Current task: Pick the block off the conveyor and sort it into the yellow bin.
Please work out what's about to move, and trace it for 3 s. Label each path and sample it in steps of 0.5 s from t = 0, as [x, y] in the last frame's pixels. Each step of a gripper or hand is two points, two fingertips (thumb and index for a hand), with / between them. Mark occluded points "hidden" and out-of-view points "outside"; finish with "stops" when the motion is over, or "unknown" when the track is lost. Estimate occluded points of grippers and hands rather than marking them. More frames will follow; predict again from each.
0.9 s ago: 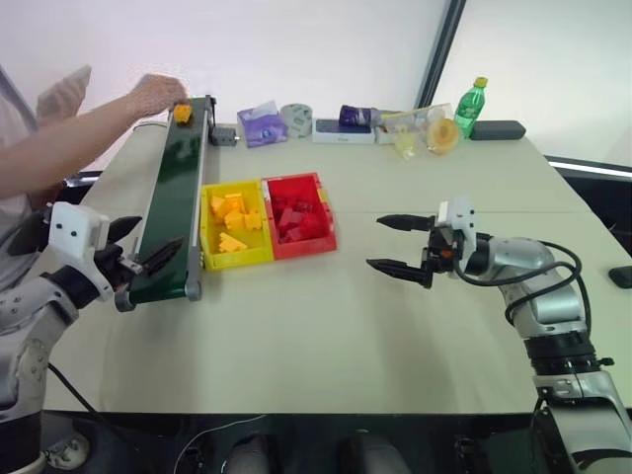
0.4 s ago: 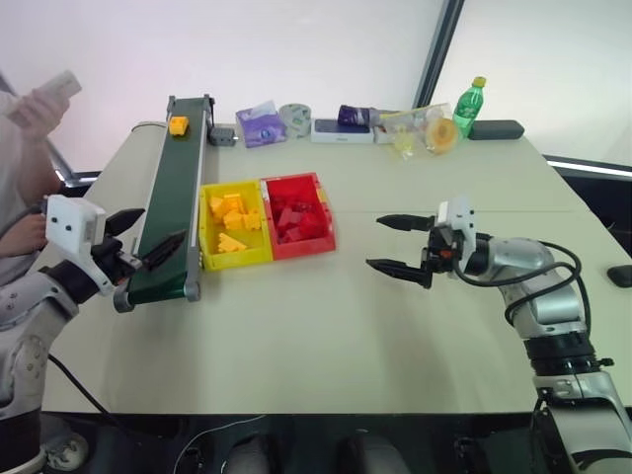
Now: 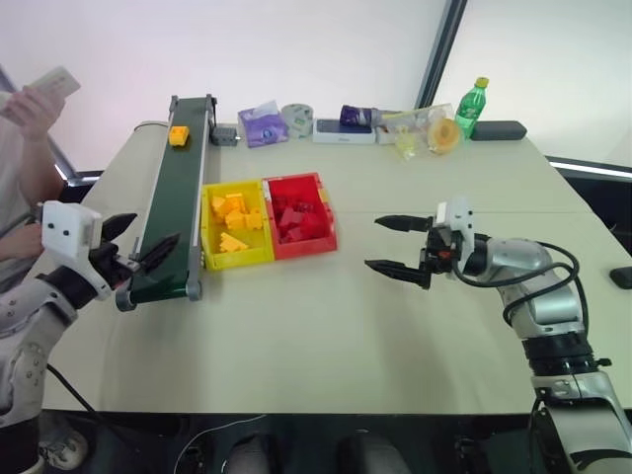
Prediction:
yellow-orange toy block: [179, 135] [177, 150] [173, 167] [170, 185] [165, 208] [165, 230] [188, 202]
left gripper: [137, 214]/[180, 234] [95, 212]/[147, 222] [91, 220]/[150, 226] [104, 217]/[162, 221] [122, 226]/[175, 232] [145, 234]/[179, 237] [173, 204]/[200, 206]
hand on the left: [36, 89]/[52, 89] [35, 139]/[46, 147] [34, 151]/[39, 161] [35, 158]/[25, 168] [35, 160]/[14, 171] stops

